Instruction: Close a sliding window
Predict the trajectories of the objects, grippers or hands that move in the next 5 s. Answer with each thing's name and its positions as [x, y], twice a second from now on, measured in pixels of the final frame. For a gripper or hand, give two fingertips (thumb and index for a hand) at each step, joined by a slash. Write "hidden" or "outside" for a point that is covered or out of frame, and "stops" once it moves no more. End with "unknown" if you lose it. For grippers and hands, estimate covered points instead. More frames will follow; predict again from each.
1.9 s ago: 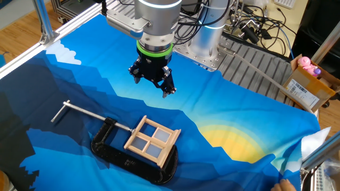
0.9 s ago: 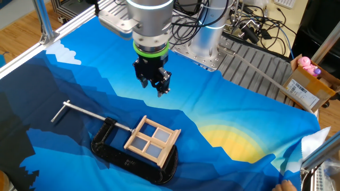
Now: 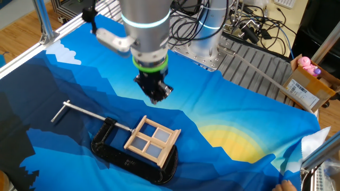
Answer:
gripper: [155, 104]/[155, 104] [158, 115]/[158, 115] [158, 120]/[158, 120] [162, 126]/[162, 126] [162, 127]/[162, 127] [162, 126]/[162, 126] [162, 127]/[162, 127] [161, 132]/[161, 132] [158, 133]/[158, 133] stops

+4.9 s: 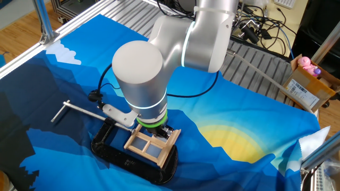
wood-framed sliding window pane: [162, 136] [161, 136] [161, 135] [159, 135] [154, 132] [150, 130] stops
gripper: [159, 135]/[159, 135] [158, 135]/[158, 135] [157, 135]/[157, 135] [155, 134]/[155, 134] [151, 133]/[151, 133] [148, 132]/[148, 132] [145, 131]/[145, 131] [144, 129]/[144, 129] [147, 130]/[147, 130] stops

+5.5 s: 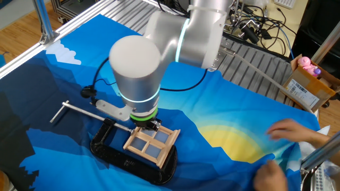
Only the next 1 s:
human hand on the left: [278, 167]/[269, 160] [274, 168]/[264, 160] [268, 169]/[258, 160]
human hand on the right: [271, 137]/[267, 133] [260, 143]/[255, 140] [246, 150]/[240, 149]

